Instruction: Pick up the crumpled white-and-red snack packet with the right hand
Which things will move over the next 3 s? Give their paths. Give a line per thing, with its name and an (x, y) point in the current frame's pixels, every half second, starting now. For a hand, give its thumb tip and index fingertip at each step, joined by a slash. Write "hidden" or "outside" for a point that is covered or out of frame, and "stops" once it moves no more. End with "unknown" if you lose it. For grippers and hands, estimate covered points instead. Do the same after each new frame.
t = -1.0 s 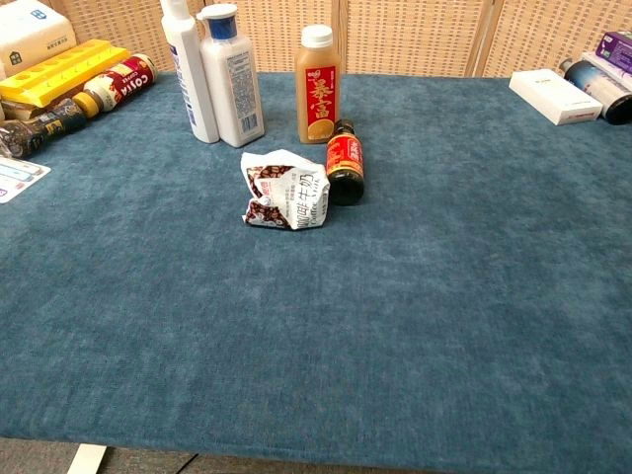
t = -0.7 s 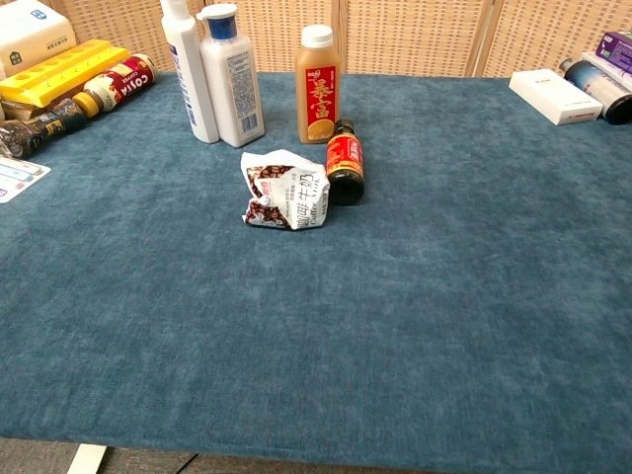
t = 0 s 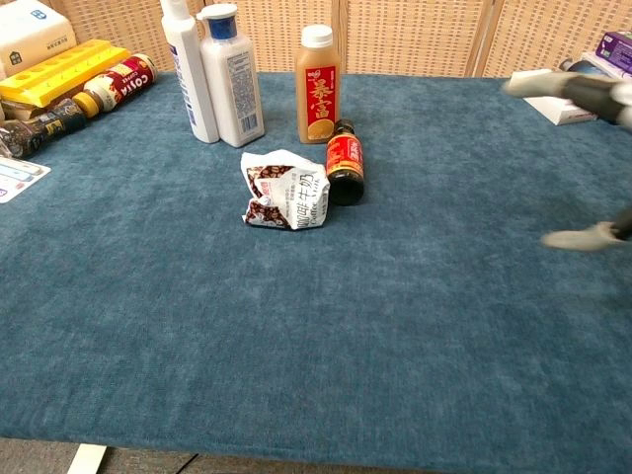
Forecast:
crumpled white-and-red snack packet: (285, 191) (285, 191) (285, 191) (285, 191) (298, 200) (308, 187) (293, 126)
five-fingered robot hand: (545, 240)/(506, 88) (350, 247)/(302, 111) (324, 244)/(287, 135) (312, 238)/(276, 133) (308, 235)/(289, 160) (309, 215)/(300, 156) (293, 161)/(282, 90)

